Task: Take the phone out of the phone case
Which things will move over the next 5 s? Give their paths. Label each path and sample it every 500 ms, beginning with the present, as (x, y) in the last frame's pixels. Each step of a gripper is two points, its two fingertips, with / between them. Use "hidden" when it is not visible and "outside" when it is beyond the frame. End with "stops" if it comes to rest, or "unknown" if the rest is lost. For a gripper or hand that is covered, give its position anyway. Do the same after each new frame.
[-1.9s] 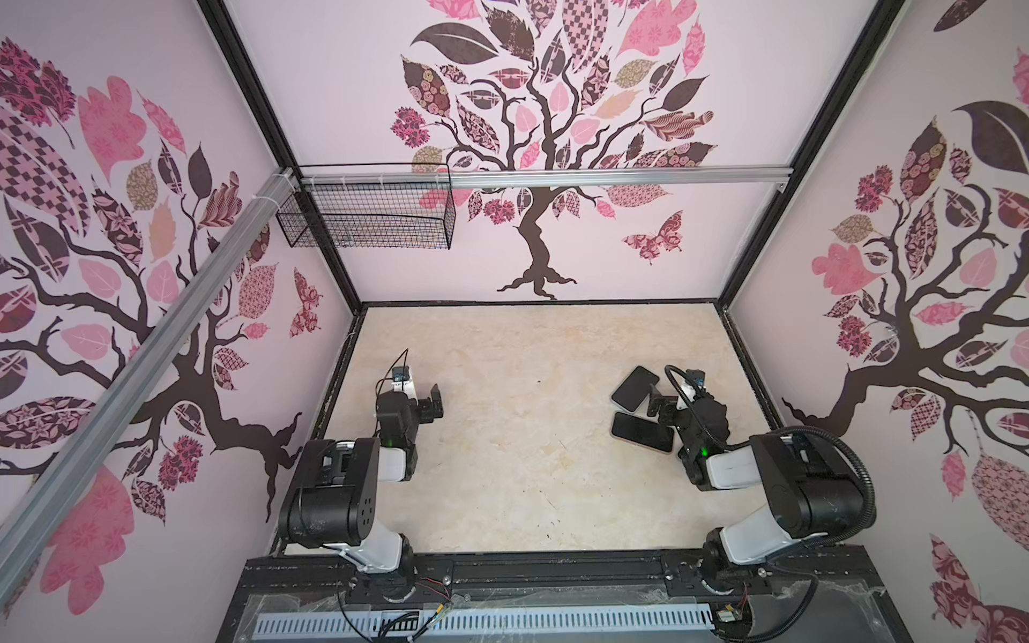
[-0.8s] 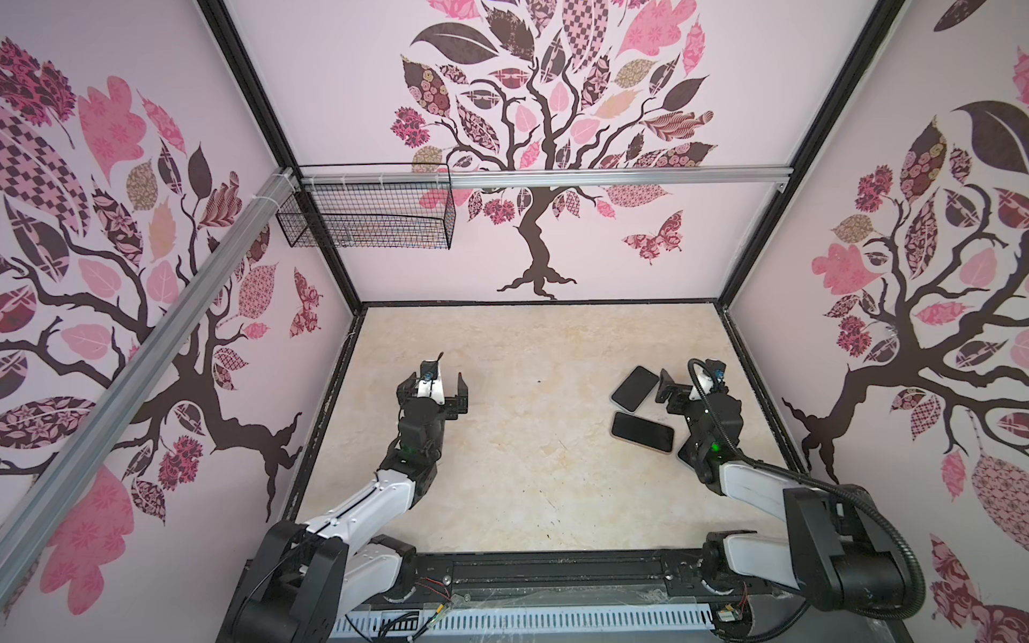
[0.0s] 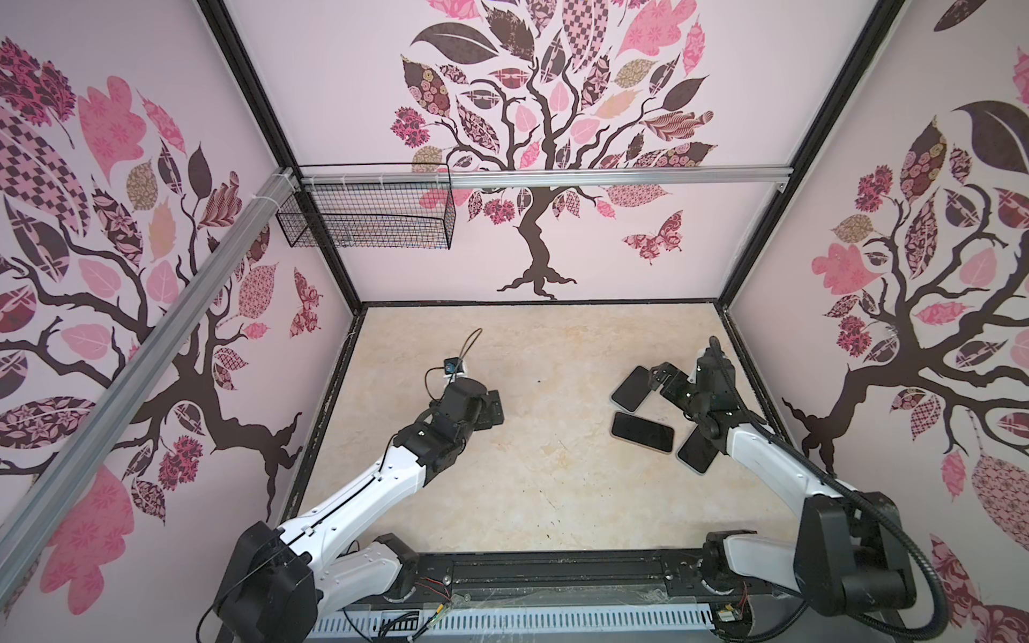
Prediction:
black phone with blue edge: (635, 387) (635, 387) (635, 387) (635, 387) (635, 387) (635, 387) (628, 385) (614, 386) (598, 395) (582, 403) (576, 407)
light blue phone case: (635, 387) (635, 387) (635, 387) (635, 387) (635, 387) (635, 387) (628, 385) (614, 386) (598, 395) (582, 403) (576, 407)
robot's left gripper: (456, 402)/(497, 395) (504, 418)/(543, 418) (505, 416)/(544, 416) (506, 417)/(544, 416) (525, 412)/(561, 419) (530, 412)/(565, 420) (520, 408)/(555, 412) (507, 407)/(542, 407) (526, 418)/(556, 419) (551, 426)/(570, 427) (562, 430)/(571, 431)
robot's right gripper: (652, 370)/(681, 390) (637, 371)/(669, 392) (631, 365)/(661, 385) (628, 366)/(659, 386) (628, 371)/(658, 388) (629, 372)/(655, 386) (627, 370)/(650, 384) (608, 365)/(628, 382) (581, 384)/(604, 399) (570, 381)/(592, 398) (569, 382)/(591, 398)

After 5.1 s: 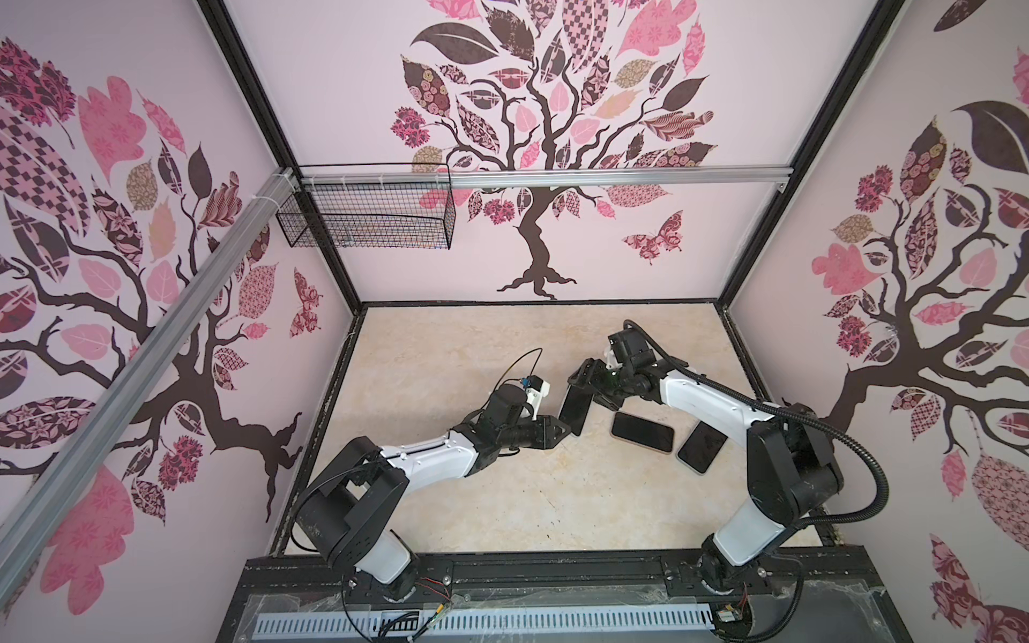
black phone with blue edge: (576, 407) (572, 413) (572, 412) (572, 402) (563, 413) (553, 424) (555, 424) (553, 428) (545, 424) stops
light blue phone case: (576, 407) (572, 413) (572, 412) (572, 402) (563, 413) (553, 424) (555, 424) (553, 428) (545, 424) stops
robot's left gripper: (562, 430)/(571, 431) (565, 429)/(570, 429) (563, 427)/(566, 427) (559, 423)/(562, 425) (545, 433)/(548, 435) (528, 437)/(530, 442) (528, 432)/(528, 436) (524, 430)/(524, 435) (518, 424)/(518, 428) stops
robot's right gripper: (569, 380)/(590, 397) (566, 387)/(585, 406) (567, 381)/(590, 403) (582, 359)/(611, 370) (591, 389)/(617, 370) (587, 420)/(599, 389) (594, 447)/(597, 416) (589, 448)/(589, 424) (581, 450)/(579, 429) (576, 446)/(576, 429) (576, 442)/(575, 433)

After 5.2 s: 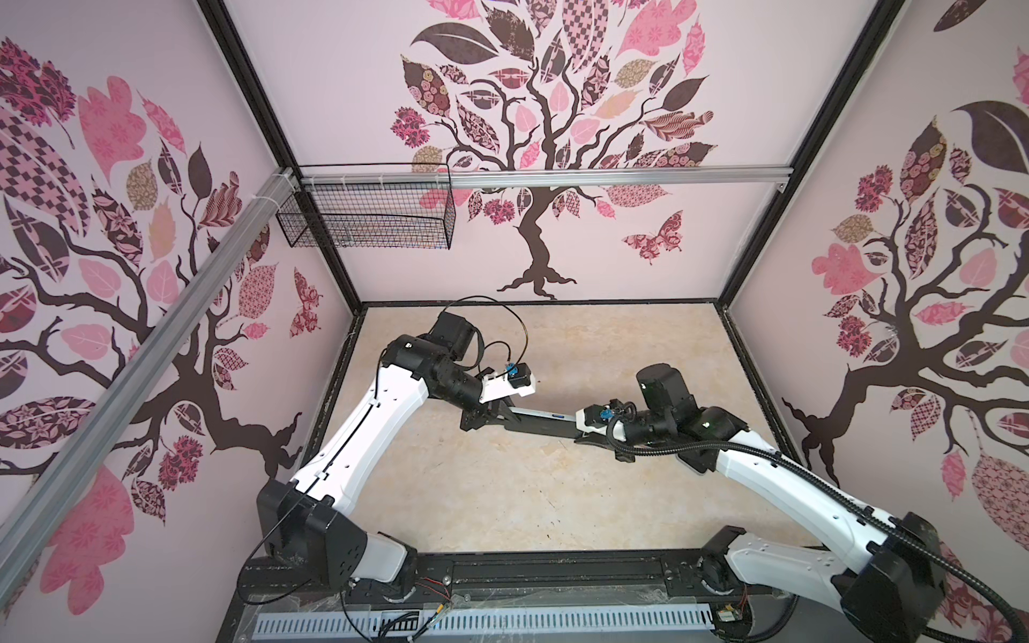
black phone with blue edge: (543, 423) (543, 424) (541, 428) (541, 432) (543, 429) (545, 420) (531, 390) (528, 376) (533, 380) (534, 381) (537, 389)
light blue phone case: (543, 423) (543, 424) (541, 428) (541, 432) (543, 429) (545, 419) (531, 388) (528, 375) (533, 379) (534, 379) (537, 387)
robot's left gripper: (518, 417)/(518, 422) (519, 416)/(518, 420) (518, 416)/(518, 420) (518, 421)/(517, 425) (518, 420)/(517, 424) (521, 417)/(520, 421) (500, 384)/(500, 389) (501, 382)/(501, 387) (507, 386)/(507, 392) (508, 388)/(508, 394) (511, 397)/(510, 402)
robot's right gripper: (575, 442)/(575, 436) (573, 445)/(573, 439) (571, 452)/(571, 446) (571, 456)/(570, 451) (572, 444)/(572, 440) (577, 428)/(577, 425) (585, 427)/(592, 408) (582, 415)/(590, 394) (574, 410)/(580, 387) stops

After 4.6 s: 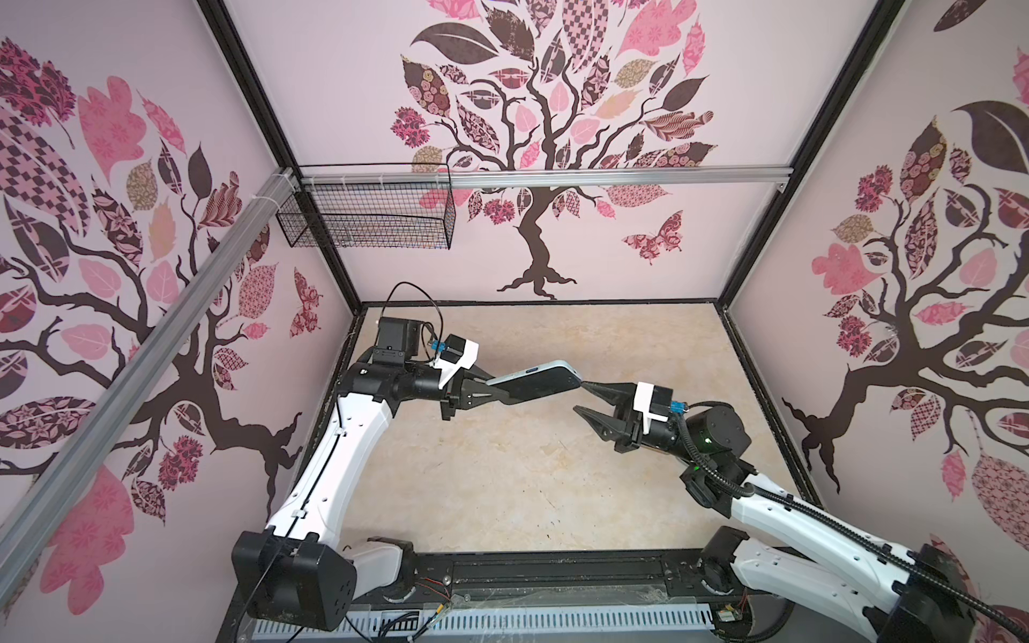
black phone with blue edge: (534, 381) (537, 391) (543, 390) (544, 384) (543, 358) (554, 343) (570, 340) (582, 347) (578, 371) (575, 395) (573, 412)
light blue phone case: (534, 379) (537, 389) (543, 388) (544, 382) (543, 355) (555, 340) (572, 336) (581, 342) (573, 364) (567, 387) (564, 399)
robot's left gripper: (509, 389)/(508, 394) (513, 401)/(512, 406) (515, 403)/(514, 408) (518, 392)/(517, 398) (516, 354)/(515, 361) (525, 332)/(523, 339) (544, 326)/(544, 333) (557, 339)/(557, 347) (555, 325)/(555, 368) (528, 329)/(551, 370) (545, 372)/(566, 404)
robot's right gripper: (574, 408)/(581, 385) (569, 405)/(576, 384) (564, 409)/(568, 388) (565, 403)/(567, 383) (562, 377)/(564, 358) (557, 345)/(560, 333) (571, 350)/(575, 334) (586, 357)/(589, 346) (575, 366)/(577, 360) (560, 398)/(561, 393) (558, 415)/(558, 410)

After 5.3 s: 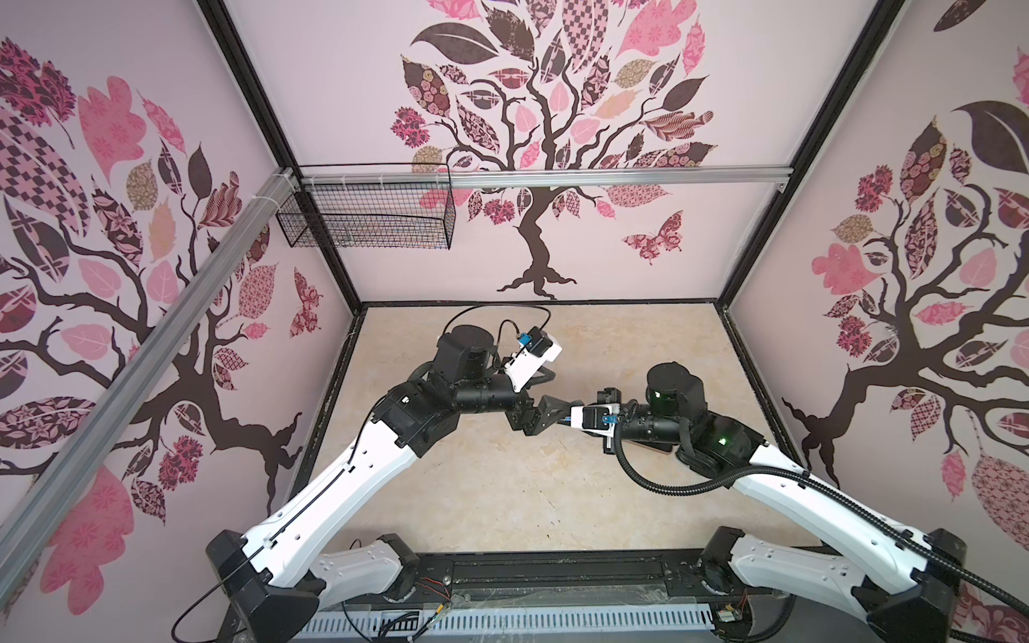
black phone with blue edge: (572, 418) (572, 418) (572, 418) (571, 425) (576, 438) (587, 434) (588, 429) (585, 428) (577, 429) (574, 426) (574, 410)
light blue phone case: hidden hidden hidden (556, 397) (531, 384) (512, 389) (510, 412) stops
robot's left gripper: (555, 377)/(574, 408) (563, 387)/(576, 408) (573, 400)/(575, 404) (565, 393)/(566, 394) (518, 356)/(519, 357) (513, 370)/(514, 370) (472, 388)/(497, 383) (530, 397)/(549, 407) (558, 412)/(567, 424) (566, 424)/(567, 425) (565, 408)/(566, 408)
robot's right gripper: (558, 420)/(559, 415) (560, 422)/(560, 417) (562, 422)/(562, 417) (562, 426)/(563, 421) (567, 442)/(567, 438) (582, 415)/(585, 413) (589, 410)/(592, 409) (588, 405)/(591, 405) (576, 406)/(577, 405) (575, 404)/(575, 402) (577, 419)/(577, 415)

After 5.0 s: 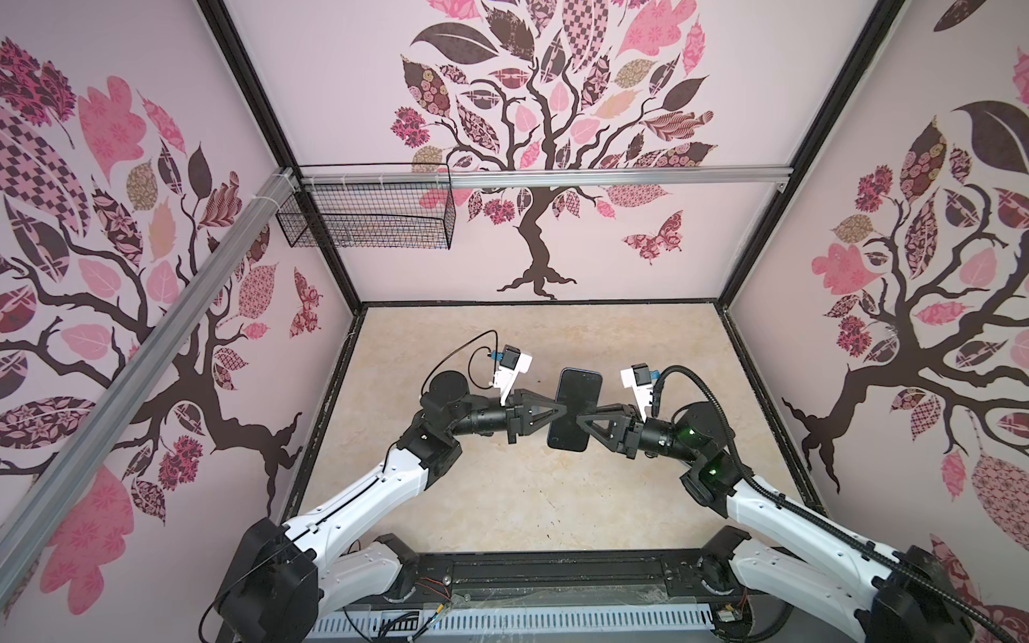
black phone with blue edge: (574, 410) (577, 413) (585, 421) (587, 426) (583, 429) (580, 431) (579, 430) (579, 416) (559, 415) (539, 413) (521, 412)
light blue phone case: (510, 412) (510, 412) (510, 412) (510, 412) (510, 412) (510, 412) (510, 410) (492, 391) (495, 384) (487, 393) (477, 407)
robot's left gripper: (566, 408)/(566, 409) (552, 400)/(563, 410) (506, 386)/(529, 399) (503, 386)/(520, 404) (501, 388)/(516, 405) (504, 394)/(512, 404) (504, 397)/(506, 400) (475, 387)/(476, 387) (480, 378)/(480, 378) (476, 385)/(476, 385) (462, 407)/(463, 407)
robot's right gripper: (577, 419)/(577, 415) (581, 418)/(581, 417) (588, 423)/(590, 423) (589, 430)/(592, 430) (585, 433)/(587, 433) (583, 435)/(585, 435) (583, 434)/(586, 434) (581, 419)/(584, 419) (561, 418)/(564, 419) (535, 422)/(537, 424) (521, 413)/(523, 414)

